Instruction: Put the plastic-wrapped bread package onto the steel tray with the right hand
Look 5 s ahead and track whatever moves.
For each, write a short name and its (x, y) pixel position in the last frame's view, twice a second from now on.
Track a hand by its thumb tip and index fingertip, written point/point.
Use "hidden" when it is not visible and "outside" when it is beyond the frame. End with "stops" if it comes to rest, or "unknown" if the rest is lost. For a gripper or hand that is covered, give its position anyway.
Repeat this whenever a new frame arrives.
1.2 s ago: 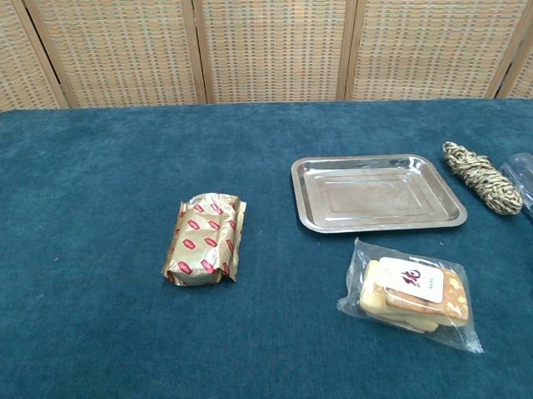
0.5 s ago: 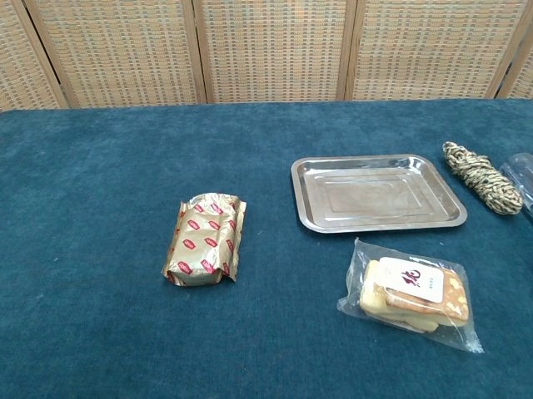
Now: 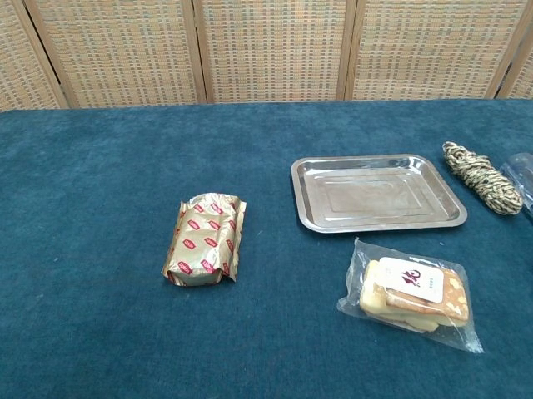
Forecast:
plastic-wrapped bread package: (412, 295) (412, 295) (412, 295) (412, 295) (412, 295) (412, 295) (411, 296) (417, 298) (414, 267) (398, 203) (389, 167)
silver five-fingered robot hand: outside outside (531, 278)/(511, 194) (530, 330)/(438, 242) (497, 360)/(399, 277) (467, 355)/(375, 277) (439, 347)/(360, 274) (437, 340)/(366, 286) (422, 300)/(365, 262) (396, 230)/(354, 198) (386, 188)/(351, 162)

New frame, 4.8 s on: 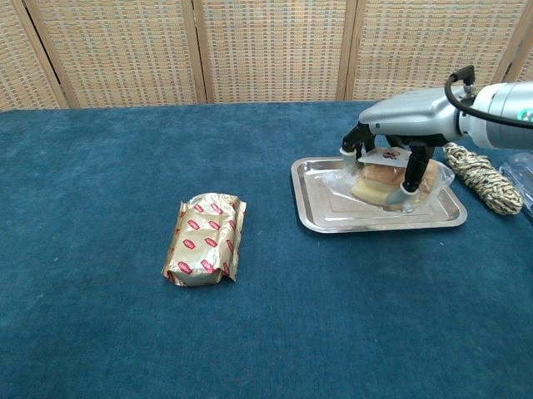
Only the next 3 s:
plastic-wrapped bread package: (391, 180) (386, 160) (374, 170) (356, 194) stops
silver five-fingered robot hand: (389, 200)/(351, 172) (382, 180)/(349, 155) (384, 177)/(342, 143) (400, 175)/(339, 118) (430, 160)/(364, 98) outside outside

